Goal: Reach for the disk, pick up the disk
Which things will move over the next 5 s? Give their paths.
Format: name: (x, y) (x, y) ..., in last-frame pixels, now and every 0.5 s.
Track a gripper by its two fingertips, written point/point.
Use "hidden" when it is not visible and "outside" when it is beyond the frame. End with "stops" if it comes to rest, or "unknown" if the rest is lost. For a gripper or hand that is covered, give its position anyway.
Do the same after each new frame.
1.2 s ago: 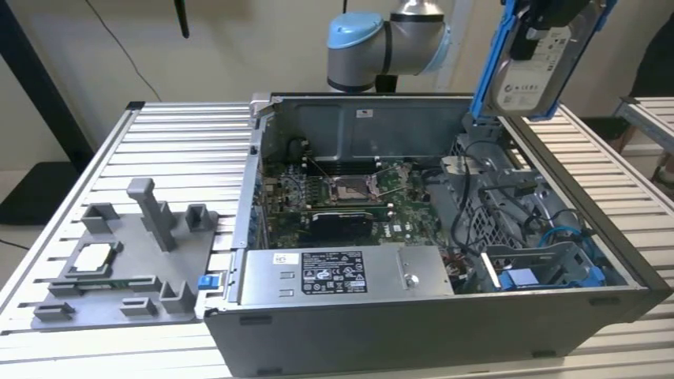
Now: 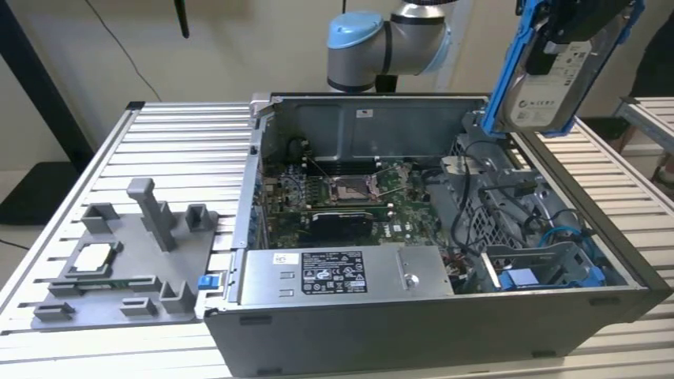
hard disk in blue caddy: (560, 65) (572, 74) (585, 83) (597, 93) (609, 104) (622, 115) (633, 125) (641, 136) (641, 145) (639, 151) (636, 154)
gripper: (544, 77)/(544, 77) (553, 85)/(553, 85) (564, 95)/(564, 95) (576, 106)/(576, 106) (587, 117)/(587, 117) (600, 129)/(600, 129) (611, 139)/(611, 139) (623, 149)/(623, 149) (623, 158)/(623, 158) (619, 165)/(619, 165) (616, 169)/(616, 169)

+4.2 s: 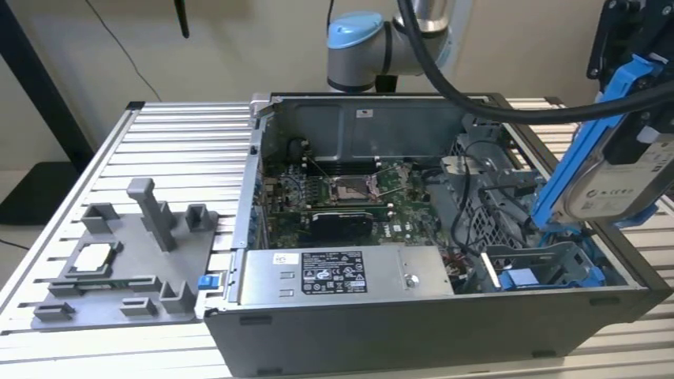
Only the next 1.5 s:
hard disk in blue caddy: (641, 148) (638, 152) (635, 156) (631, 159)

